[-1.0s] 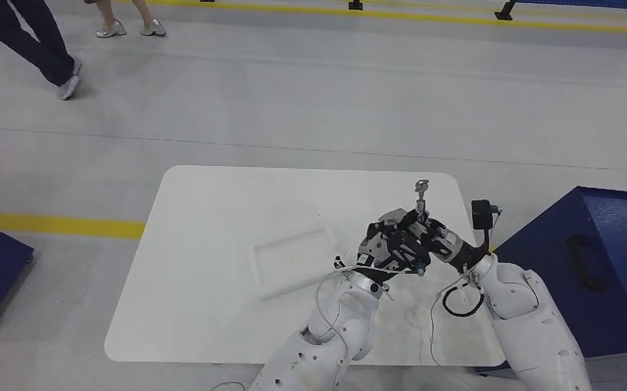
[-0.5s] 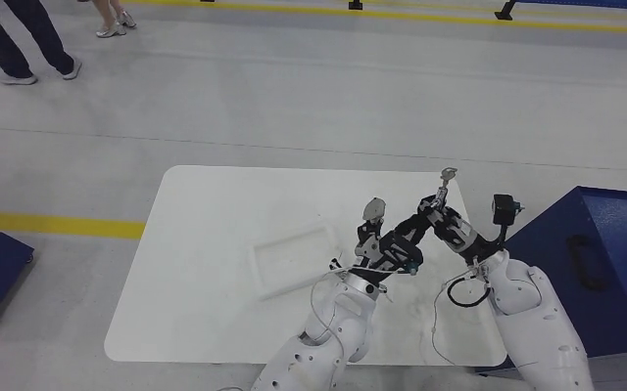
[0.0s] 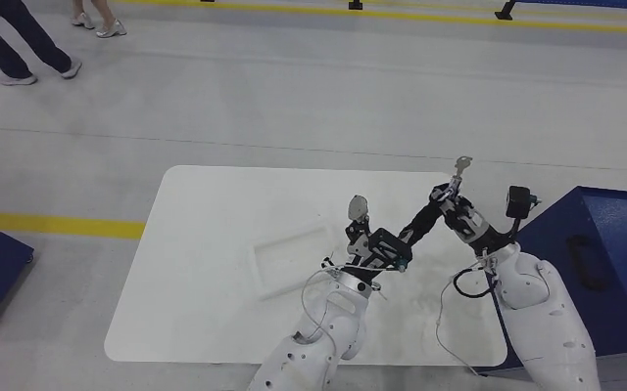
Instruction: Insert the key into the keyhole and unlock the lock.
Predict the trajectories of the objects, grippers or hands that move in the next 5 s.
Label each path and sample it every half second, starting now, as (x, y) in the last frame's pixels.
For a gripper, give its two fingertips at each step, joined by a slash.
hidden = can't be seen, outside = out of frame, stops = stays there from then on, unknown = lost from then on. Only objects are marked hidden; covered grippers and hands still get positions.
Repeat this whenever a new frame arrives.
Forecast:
black sleeved chain lock: (425, 217) (429, 229) (443, 218) (431, 227) (422, 237) (417, 244) (416, 247) (414, 251) (410, 256) (411, 261) (406, 265)
silver key: (462, 165) (426, 197) (430, 194) (423, 200) (417, 214) (413, 225) (410, 230) (409, 235) (407, 241) (407, 247) (404, 245)
robot's left gripper: (359, 195)/(412, 231) (366, 193)/(410, 244) (337, 187)/(388, 234) (345, 208)/(393, 228) (401, 238)/(410, 209) (408, 224)/(411, 218) (411, 226)/(411, 225) (410, 229)/(411, 228) (412, 236)/(412, 236) (413, 244)/(413, 244) (409, 242)/(409, 243)
robot's right gripper: (433, 190)/(433, 189) (422, 208)/(423, 207) (440, 195)/(442, 193) (444, 192)/(446, 191) (438, 203)/(440, 203) (436, 206)/(438, 205) (430, 209)/(431, 208) (423, 215)/(423, 215) (416, 223)/(416, 222) (413, 229)/(414, 228) (411, 232)/(411, 231)

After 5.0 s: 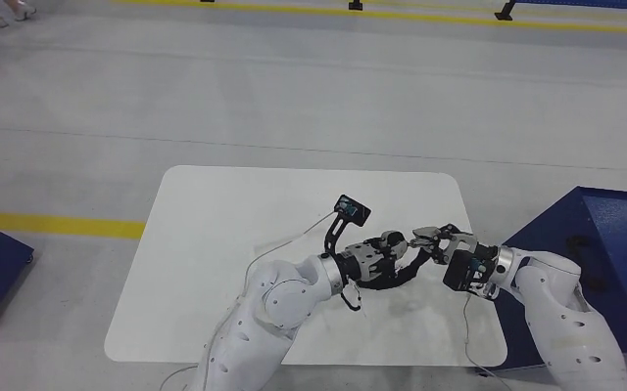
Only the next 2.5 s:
silver key: (404, 245) (407, 236) (402, 237) (372, 268) (363, 274) (362, 275)
robot's left gripper: (409, 242)/(409, 243) (389, 222)/(413, 231) (339, 192)/(357, 181) stops
robot's right gripper: (411, 232)/(411, 231) (416, 228)/(416, 227) (417, 232)/(418, 231) (390, 266)/(390, 264) (413, 288)/(417, 234) (433, 239)/(469, 186)

